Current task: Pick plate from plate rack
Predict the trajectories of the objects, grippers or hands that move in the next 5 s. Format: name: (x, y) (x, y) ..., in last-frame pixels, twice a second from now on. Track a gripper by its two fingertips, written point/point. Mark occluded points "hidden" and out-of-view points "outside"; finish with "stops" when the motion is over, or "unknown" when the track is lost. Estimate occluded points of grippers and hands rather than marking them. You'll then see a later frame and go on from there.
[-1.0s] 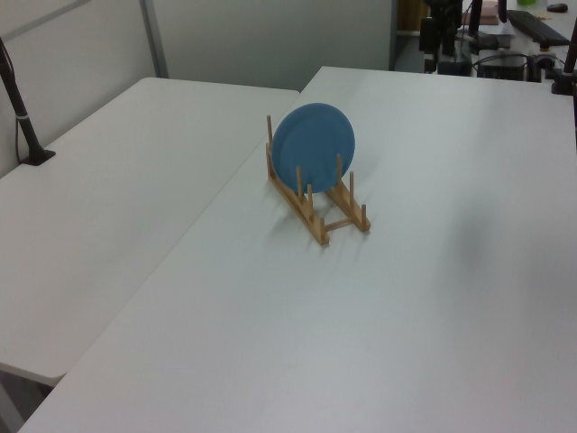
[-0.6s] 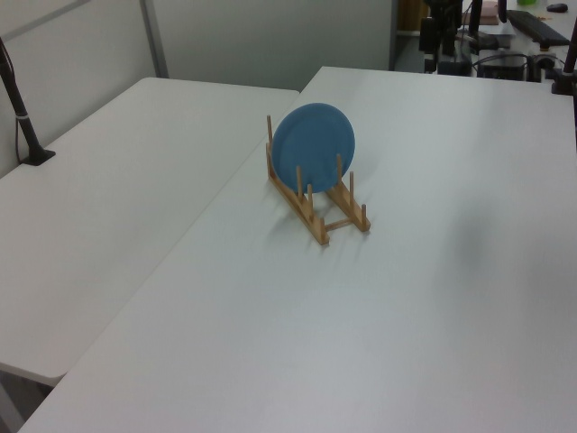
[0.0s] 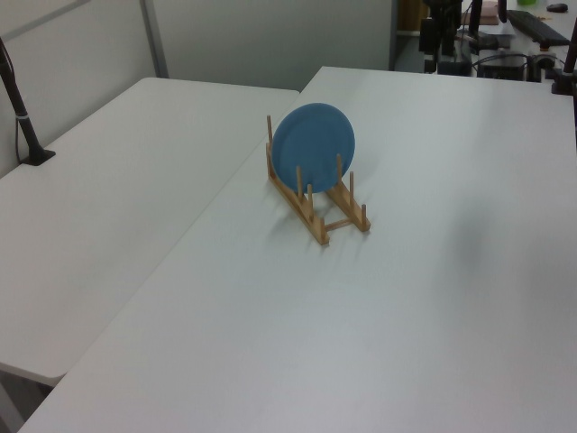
blue plate: (313, 148) (313, 148) (313, 148) (313, 148) (312, 148) (313, 146) (312, 142) (311, 121) (319, 98) (344, 110) (403, 134)
gripper: (447, 55)/(430, 71) (421, 59)/(409, 76) (365, 64)/(356, 88) (342, 81)/(339, 98) (335, 93)/(334, 108) (329, 101)/(329, 107) (329, 100)/(329, 102) (327, 79)/(327, 81) (339, 46)/(339, 47) (356, 68)/(355, 69) (397, 90)/(397, 91)

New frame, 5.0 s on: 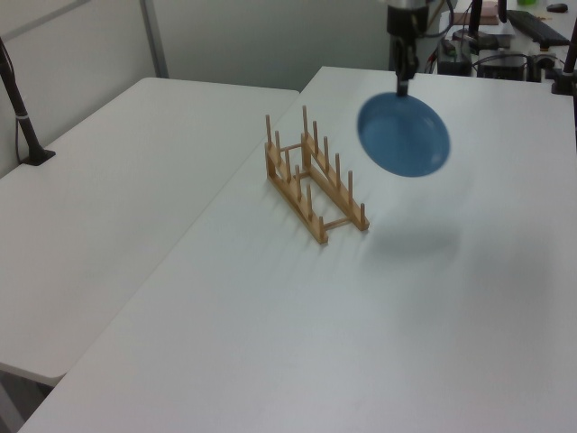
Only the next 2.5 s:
blue plate: (404, 134) (450, 180) (468, 215) (473, 220) stops
gripper: (397, 91)/(397, 91) (428, 144)/(429, 144) (439, 184)/(440, 184) (438, 185)/(446, 188) (425, 116)/(436, 130) (438, 63)/(428, 80)

